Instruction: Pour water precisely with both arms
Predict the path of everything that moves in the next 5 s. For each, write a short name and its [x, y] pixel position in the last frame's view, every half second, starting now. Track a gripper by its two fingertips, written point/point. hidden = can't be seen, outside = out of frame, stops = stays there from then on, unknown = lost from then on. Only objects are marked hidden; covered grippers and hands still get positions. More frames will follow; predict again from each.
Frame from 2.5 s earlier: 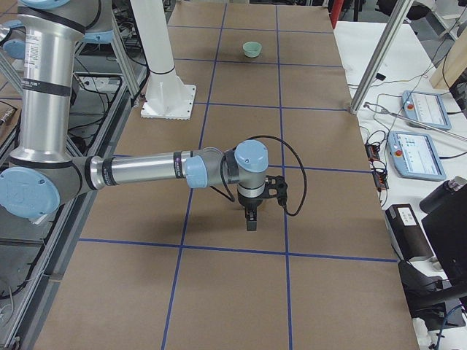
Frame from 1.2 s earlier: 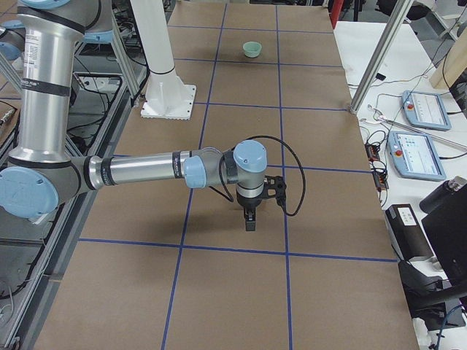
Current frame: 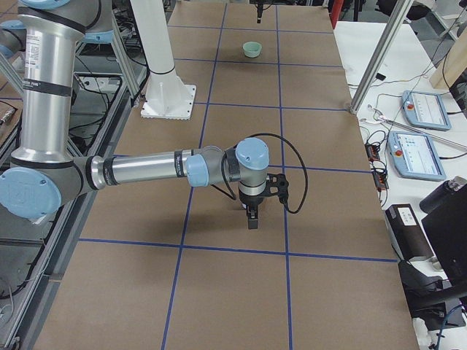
pale green bowl: [252, 49] [252, 49] [252, 49] [253, 50] [254, 53] [257, 67] [258, 78] [259, 89] [260, 100] stops
robot's left gripper: [259, 17]/[258, 23] [254, 32]/[253, 38] [254, 39]/[252, 45] [252, 45]/[252, 47] [256, 47]/[256, 48] [257, 61]/[257, 61] [254, 82]/[254, 82] [256, 94]/[256, 94] [256, 96]/[256, 96] [256, 95]/[257, 97] [257, 81]/[263, 87]

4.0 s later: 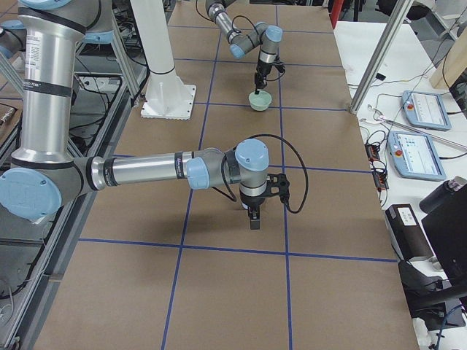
robot's left gripper: [256, 96]/[256, 96] [256, 95]/[257, 97] [257, 80]/[263, 87] [250, 62]/[256, 68] [250, 55]/[255, 60] stops
robot's right gripper: [252, 202]/[255, 226] [252, 202]/[255, 226] [252, 202]/[256, 225] [240, 187]/[249, 208] [230, 191]/[241, 210] [231, 199]/[241, 218] [232, 200]/[242, 218] [233, 198]/[244, 215] [236, 195]/[247, 212] [242, 193]/[253, 210] [244, 191]/[255, 207]

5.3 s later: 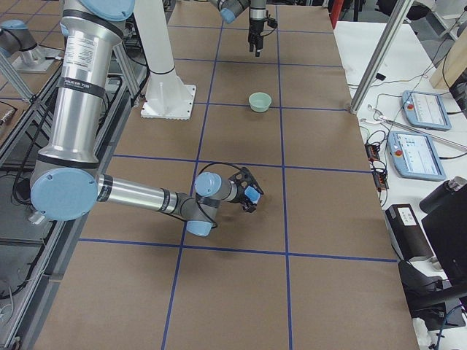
light blue cup: [251, 196] [252, 195] [259, 175] [267, 153] [264, 121] [259, 108] [256, 102] [257, 100] [257, 98] stops
robot's left gripper: [252, 54]/[257, 59] [252, 54]/[257, 59] [252, 54]/[258, 58] [254, 53]/[260, 57] [258, 50]/[264, 55] [263, 48]/[269, 53] stops
robot's right gripper: [245, 190]/[255, 205] [246, 191]/[255, 204] [253, 179]/[260, 191] [263, 150]/[269, 161] [262, 119]/[268, 128] [254, 101]/[260, 106] [254, 100]/[261, 103] [253, 101]/[262, 103] [253, 99]/[264, 99] stops

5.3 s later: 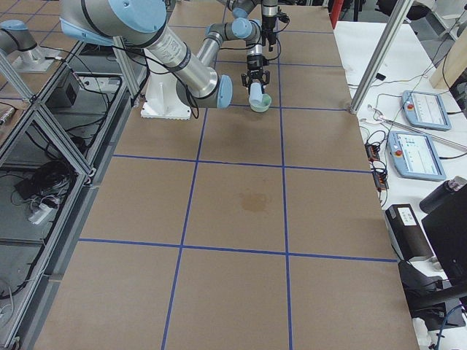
light blue cup: [255, 94] [255, 94] [255, 93] [255, 91] [257, 95] [260, 108] [261, 126] [260, 146] [259, 164] [258, 177] [257, 191]
robot's right gripper: [250, 96]/[262, 95] [249, 96]/[261, 94] [250, 96]/[262, 94] [249, 95]/[261, 92] [251, 92]/[263, 91] [256, 110]/[267, 112] [259, 131]/[267, 136] [261, 143]/[264, 151] [258, 158]/[260, 169] [257, 174]/[257, 186] [255, 186]/[255, 200]

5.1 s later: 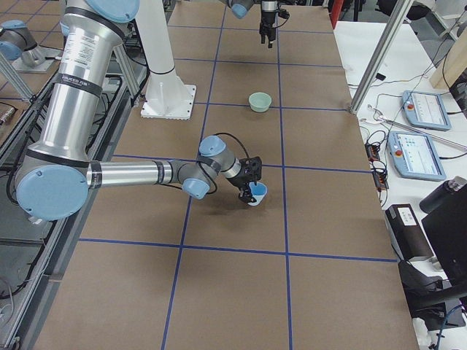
pale green bowl: [260, 102] [260, 102] [260, 102] [260, 102] [260, 102] [260, 102] [260, 102] [260, 102] [260, 102] [261, 98] [265, 88]
light blue cup: [257, 194] [256, 192] [253, 193] [249, 194] stops
robot's left gripper: [263, 46]/[270, 50] [263, 45]/[269, 50] [263, 45]/[269, 50] [263, 45]/[269, 50] [263, 45]/[269, 50] [263, 46]/[270, 50] [259, 60]/[265, 66] [256, 81]/[260, 88] [255, 91]/[258, 99] [256, 97]/[257, 100] [263, 86]/[263, 86]
robot's right gripper: [255, 188]/[255, 201] [256, 185]/[255, 199] [253, 187]/[252, 201] [251, 187]/[250, 203] [251, 185]/[249, 203] [248, 181]/[247, 200] [250, 181]/[249, 200] [262, 178]/[264, 200] [269, 178]/[274, 199] stops

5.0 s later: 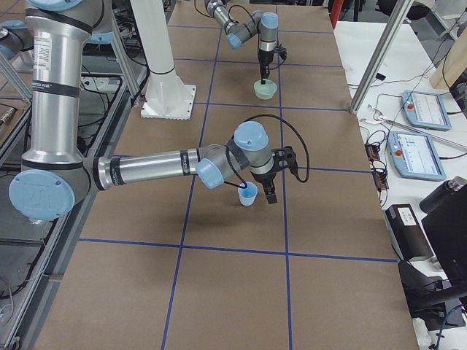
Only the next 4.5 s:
pale green bowl: [265, 89] [261, 60] [258, 51] [256, 44] [253, 38] stops
robot's left gripper: [262, 88]/[263, 88] [260, 55]/[260, 55] [256, 33]/[256, 33] [254, 33]/[254, 33] [254, 34]/[254, 34] [254, 33]/[254, 35] [259, 24]/[258, 30] [266, 5]/[264, 12] outside/[265, 3] outside/[266, 1]
robot's right gripper: [268, 178]/[274, 200] [268, 178]/[274, 200] [268, 180]/[273, 202] [267, 182]/[272, 204] [267, 181]/[271, 204] [267, 181]/[271, 203] [267, 181]/[271, 203] [269, 184]/[272, 206] [272, 184]/[276, 207] [268, 194]/[270, 217]

